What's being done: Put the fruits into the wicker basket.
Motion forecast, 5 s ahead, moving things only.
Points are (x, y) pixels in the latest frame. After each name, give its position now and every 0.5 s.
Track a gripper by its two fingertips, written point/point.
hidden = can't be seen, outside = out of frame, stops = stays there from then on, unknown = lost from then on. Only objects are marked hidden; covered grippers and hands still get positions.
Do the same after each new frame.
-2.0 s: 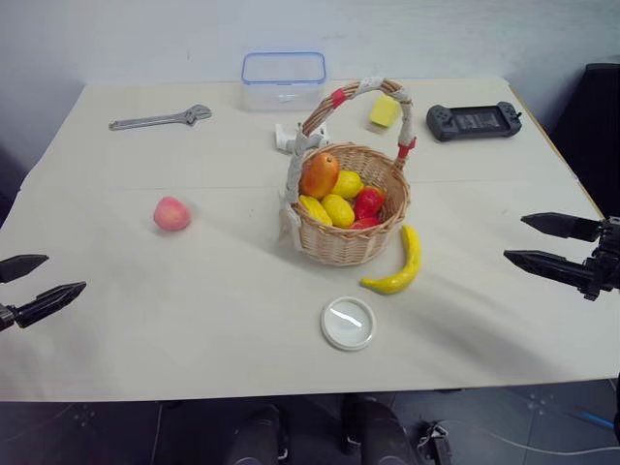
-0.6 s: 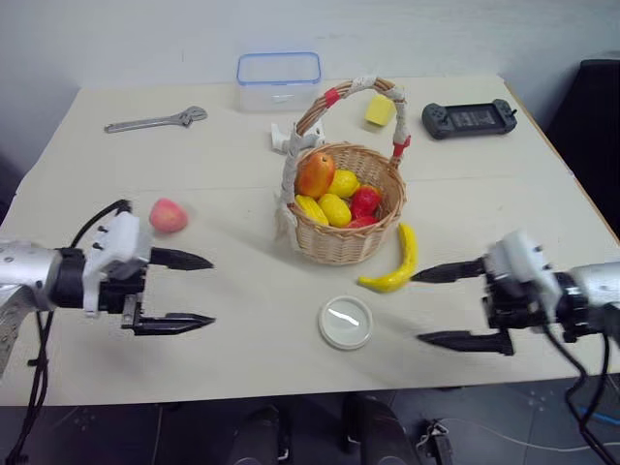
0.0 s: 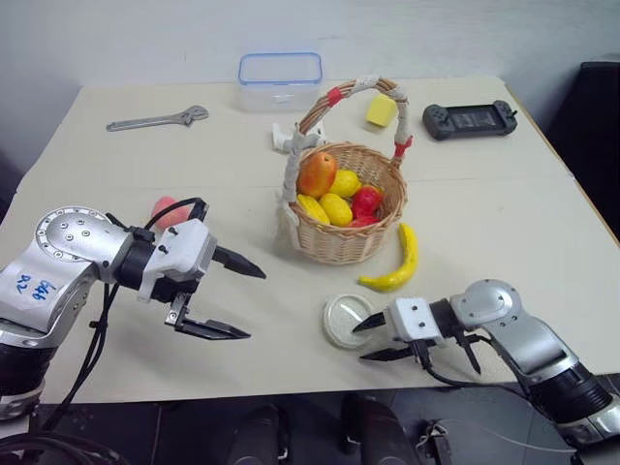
white round lid: (349, 322) (354, 322) (468, 299) (476, 289) (485, 294) (478, 290) (480, 290) (480, 288) (483, 289) stops
pink peach: (170, 214) (171, 214) (176, 212) hidden (180, 210) (170, 212) (182, 207) (290, 135) (304, 159) (368, 202) (392, 201)
left gripper: (266, 277)/(251, 335) (280, 269)/(267, 327) (296, 250)/(287, 309) (270, 217)/(273, 268) (163, 207)/(171, 209) (171, 198)/(197, 224) (178, 195)/(206, 213) (308, 128)/(320, 154) (327, 139)/(339, 172) (321, 121)/(335, 157) (258, 119)/(263, 166)
right gripper: (353, 330)/(359, 357) (361, 340)/(363, 347) (470, 318)/(470, 325) (471, 255)/(460, 295) (426, 178)/(424, 236) (424, 172)/(416, 230) (431, 173)/(420, 231) (439, 176)/(421, 232) (440, 171)/(420, 227) (430, 172)/(411, 228) (463, 212)/(442, 257)

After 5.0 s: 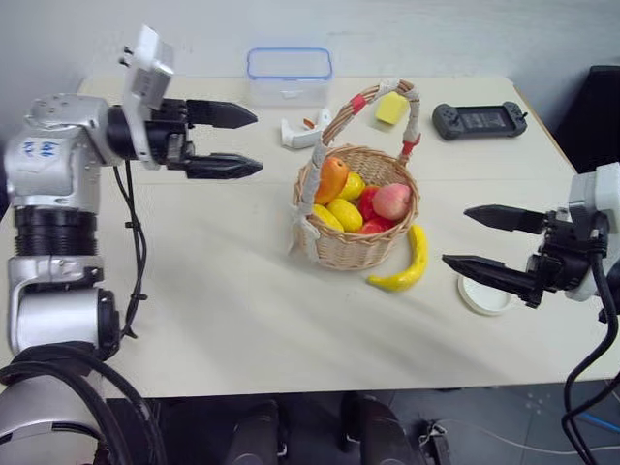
white round lid: (485, 291) (477, 286) (474, 285) (474, 285) (474, 285) (474, 285) (474, 285) (468, 281) (468, 281) (470, 283) (465, 279)
pink peach: (392, 201) (384, 201) (381, 200) (381, 200) (378, 192) (378, 191) (377, 191) (370, 191) (370, 191) (381, 192) (511, 188)
yellow banana: (407, 264) (399, 263) (397, 263) (404, 261) (429, 264) (382, 195) (363, 208) (358, 208) (358, 209) (355, 208) (461, 191)
wicker basket: (356, 197) (348, 196) (345, 195) (345, 195) (345, 194) (345, 194) (345, 194) (339, 193) (339, 193) (351, 188) (480, 173)
left gripper: (258, 119)/(263, 166) (285, 231)/(271, 290) (299, 238)/(287, 299) (304, 234)/(293, 296) (289, 214)/(285, 272) (295, 196)/(295, 256) (294, 195)/(297, 253) (294, 182)/(298, 242) (298, 172)/(302, 233) (297, 170)/(304, 231) (308, 173)/(312, 232)
right gripper: (463, 212)/(442, 257) (487, 261)/(466, 304) (413, 256)/(415, 302) (397, 261)/(399, 282) (419, 265)/(415, 286) (371, 197)/(364, 216) (351, 162)/(348, 218) (408, 116)/(375, 143) (379, 129)/(356, 139) (396, 128)/(384, 133) (544, 121)/(533, 146)

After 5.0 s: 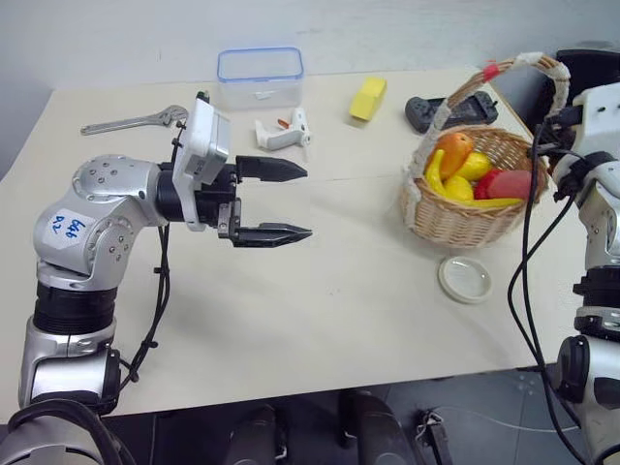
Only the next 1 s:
white round lid: (465, 279) (471, 282) (478, 286)
pink peach: (511, 188) (522, 200) (533, 207)
yellow banana: (461, 191) (476, 196) (489, 201)
wicker basket: (480, 173) (491, 183) (502, 188)
right gripper: (544, 121)/(533, 146) (575, 142)/(553, 163) (603, 163)/(574, 173)

